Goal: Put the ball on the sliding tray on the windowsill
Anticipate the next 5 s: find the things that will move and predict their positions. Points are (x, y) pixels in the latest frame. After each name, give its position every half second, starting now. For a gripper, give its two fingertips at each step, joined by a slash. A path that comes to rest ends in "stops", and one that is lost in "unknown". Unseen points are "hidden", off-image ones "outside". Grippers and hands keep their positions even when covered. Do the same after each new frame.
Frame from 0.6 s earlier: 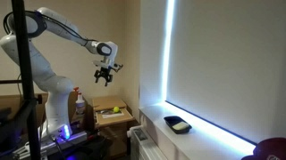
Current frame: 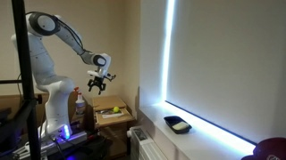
yellow-green tennis ball: (116, 109) (116, 109) (116, 109) (116, 109) (116, 109) (116, 109) (116, 109) (116, 109) (116, 109) (117, 109) (115, 103)
gripper: (100, 94)/(91, 92) (102, 98)/(94, 98) (104, 98)/(96, 98) (116, 101)/(110, 100) (114, 104)/(109, 102) (115, 108)/(110, 106) (117, 109)/(113, 108) (119, 110)/(114, 108) (117, 110)/(115, 109) (118, 109)/(116, 108) (117, 105)/(114, 103)

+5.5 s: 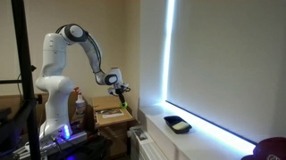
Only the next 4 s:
yellow-green tennis ball: (124, 105) (130, 104) (146, 100) (149, 103) (155, 108) (158, 113) (159, 114) (160, 113) (163, 111)
gripper: (124, 106)/(122, 104) (129, 105)/(128, 102) (147, 102)/(147, 99) (147, 105)/(148, 102) (155, 109)/(158, 105) (157, 115)/(160, 112) (155, 116)/(160, 112) (157, 108)/(162, 103) (149, 97)/(153, 92)

